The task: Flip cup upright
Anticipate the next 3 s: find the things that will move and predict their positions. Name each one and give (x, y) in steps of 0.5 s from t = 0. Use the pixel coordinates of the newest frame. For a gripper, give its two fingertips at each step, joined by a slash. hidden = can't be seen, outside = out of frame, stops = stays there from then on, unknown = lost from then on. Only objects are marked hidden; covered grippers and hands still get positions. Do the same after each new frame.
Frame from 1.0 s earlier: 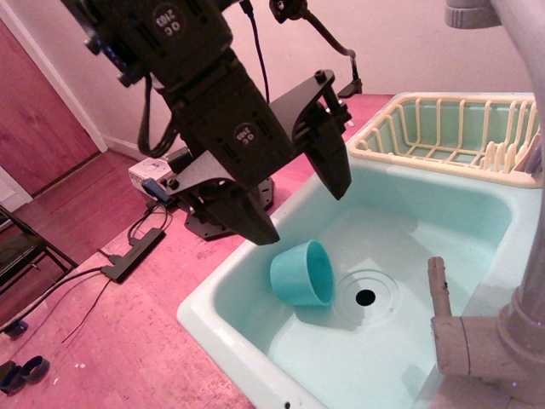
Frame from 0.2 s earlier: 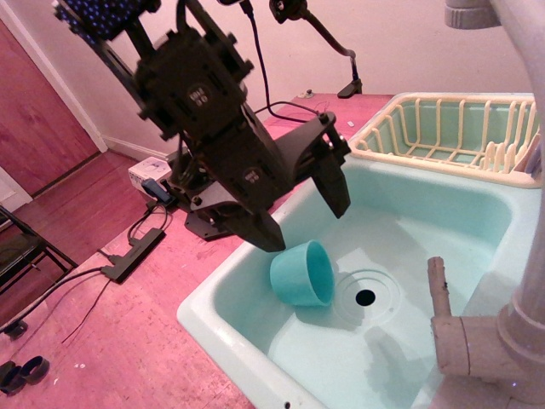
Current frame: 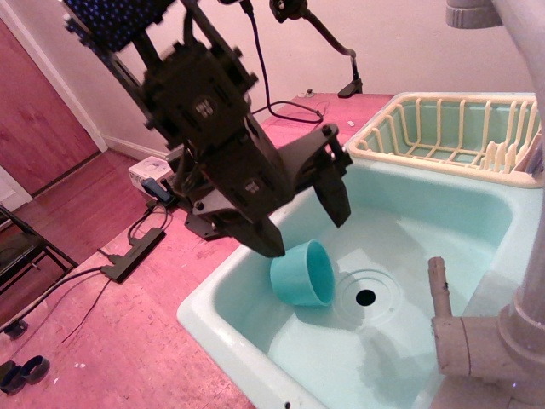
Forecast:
teal plastic cup: (302, 273) (302, 273) (303, 273) (303, 271) (311, 272) (326, 288) (345, 304)
black robot gripper: (278, 255)/(340, 225) (284, 293)/(346, 269) (284, 302)/(341, 284) (276, 297)/(327, 284) (278, 296)/(303, 290) (286, 315)/(301, 310) (307, 339)/(323, 331)

